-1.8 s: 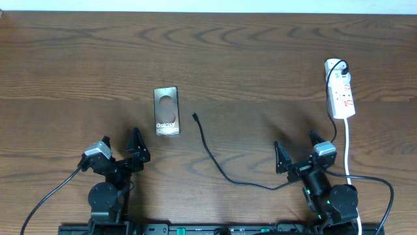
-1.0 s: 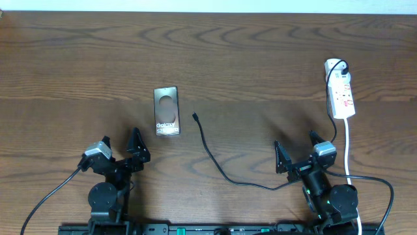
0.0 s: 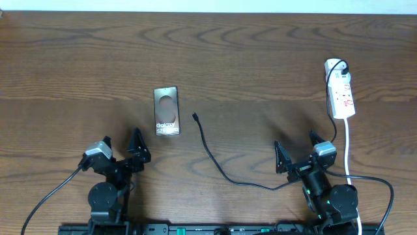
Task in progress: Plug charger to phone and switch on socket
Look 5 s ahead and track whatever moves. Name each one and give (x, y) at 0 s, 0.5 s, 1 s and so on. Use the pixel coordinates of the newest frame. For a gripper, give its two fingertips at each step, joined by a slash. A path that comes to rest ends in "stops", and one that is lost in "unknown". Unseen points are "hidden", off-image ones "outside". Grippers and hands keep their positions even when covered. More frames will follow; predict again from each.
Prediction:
Galaxy smartphone: (167, 111) (167, 111) (167, 111) (167, 111) (167, 111) (167, 111) (166, 111) (168, 111) (174, 104) (181, 99) (195, 104)
robot's left gripper: (110, 137)/(137, 130) (103, 125)/(136, 117) (116, 98)/(153, 90) (141, 106)/(168, 100) (155, 109)/(181, 106) (155, 115)/(181, 113) (159, 114)/(177, 113) (159, 111)/(179, 109) (165, 102)/(186, 100) (175, 104)/(195, 101) (189, 108)/(208, 107)
robot's right gripper: (277, 142)/(308, 132) (277, 142)/(308, 132) (277, 142)/(308, 132) (277, 142)/(308, 132) (277, 142)/(308, 132) (277, 142)/(308, 132) (277, 142)/(308, 132) (277, 142)/(308, 132) (270, 144)/(296, 133) (241, 118)/(258, 109) (201, 124)/(213, 120)

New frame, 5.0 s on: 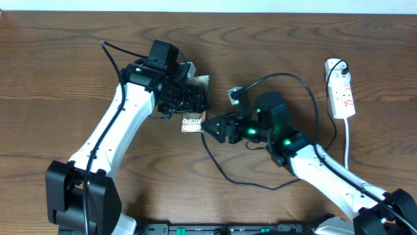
Galaxy smartphone: (195, 104) (201, 107) (203, 106) (207, 85) (204, 76) (206, 75) (204, 76) (192, 90) (180, 104) (173, 113) (174, 116)
robot's left gripper: (189, 108)/(208, 107) (194, 110)/(214, 110) (195, 110)/(215, 109) (179, 87)/(200, 85) (191, 65)/(203, 72) (208, 68)/(213, 77) (213, 71)/(214, 72) (200, 89)/(201, 89) (177, 112)/(178, 112) (177, 118)/(179, 118) (176, 121)/(177, 121)
robot's right gripper: (201, 124)/(213, 120) (197, 119)/(209, 116) (206, 116)/(206, 116) (219, 98)/(219, 98) (216, 90)/(216, 90) (214, 90)/(214, 90) (210, 92)/(210, 92) (204, 98)/(208, 95) (221, 126)/(245, 126) (225, 129)/(250, 128) (218, 137)/(245, 134)

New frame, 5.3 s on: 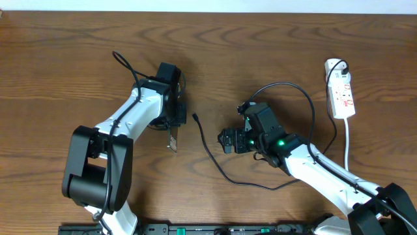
Galaxy smartphone: (174, 117) (173, 120) (172, 121) (171, 124) (155, 121) stops
black charger cable: (262, 187) (262, 187) (262, 187) (262, 187) (262, 187) (280, 191) (287, 193) stops
robot's left gripper: (175, 123)/(178, 123) (173, 126)/(179, 126) (170, 126)/(176, 126) (173, 125)/(174, 125) (156, 123)/(157, 123) stops
robot's right gripper: (219, 137)/(245, 134) (219, 137)/(246, 134) (219, 138)/(246, 135) (219, 136)/(243, 132) (196, 123)/(215, 116) (235, 141)/(250, 134) (244, 125)/(268, 124) (252, 121)/(261, 123) (254, 114)/(259, 115) (254, 116)/(257, 117) (255, 117)/(256, 117)

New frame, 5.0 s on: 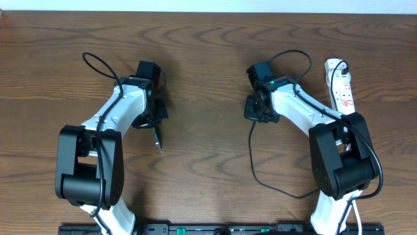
Galaxy smartphone: (152, 121) (153, 119) (164, 86) (169, 78) (176, 72) (193, 70) (198, 67) (201, 66) (203, 66) stops
black charger cable: (287, 193) (287, 193) (284, 191) (282, 189) (280, 186) (279, 185) stops
robot's left gripper: (153, 122)/(154, 122) (155, 121)/(156, 121) (169, 79)/(170, 79) (176, 60)/(177, 60) (184, 63)/(184, 62) (200, 63)/(200, 63) (203, 61)/(203, 61) (209, 59)/(209, 59) (212, 60)/(212, 59) stops
robot's right gripper: (255, 117)/(256, 117) (250, 116)/(250, 116) (236, 114)/(236, 114) (230, 110)/(230, 110) (219, 123)/(219, 123) (218, 127)/(218, 127) (220, 124)/(220, 124) (223, 119)/(223, 119) stops

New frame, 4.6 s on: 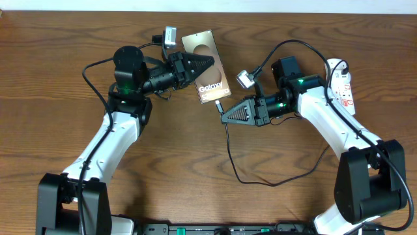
Galaxy smartphone: (206, 67) (206, 67) (206, 66) (205, 65) (205, 62) (203, 59) (201, 57) (200, 58) (211, 64) (218, 67) (218, 67)
robot's left gripper: (212, 60)/(213, 60) (213, 60)/(213, 60) (212, 60)/(212, 59) (212, 59)/(212, 59) (211, 55)/(211, 55) (212, 56)/(212, 55) (208, 50)/(208, 50) (204, 51)/(204, 50) (222, 59)/(223, 59) stops
robot's right gripper: (222, 118)/(222, 118) (222, 117)/(222, 117) (222, 115)/(222, 115) (221, 113)/(221, 113) (220, 109)/(220, 109) (220, 107)/(220, 107) (220, 106)/(220, 106) (228, 119)/(228, 119) (234, 114)/(234, 114) stops

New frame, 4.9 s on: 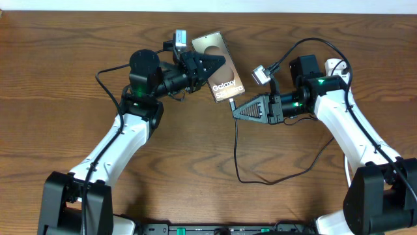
Galaxy smartphone: (218, 67) (217, 65) (216, 64) (218, 65) (218, 65) (219, 66) (222, 64) (222, 65) (221, 66) (222, 70) (227, 78)
robot's left gripper: (224, 60)/(224, 59) (224, 57)/(224, 56) (222, 57)/(222, 57) (224, 58)/(225, 58) (225, 59)/(225, 59) (226, 60)/(226, 60) (230, 57)/(230, 57) (230, 60)/(230, 59) (229, 62)/(230, 62) (229, 62)/(230, 62) (235, 73)/(236, 73)
robot's right gripper: (234, 113)/(234, 113) (234, 113)/(234, 113) (234, 113)/(234, 113) (234, 113)/(234, 113) (234, 113)/(234, 113) (234, 113)/(234, 113) (234, 112)/(234, 112) (233, 109)/(233, 109) (233, 108)/(233, 108) (233, 108)/(233, 108) (234, 108)/(231, 105)

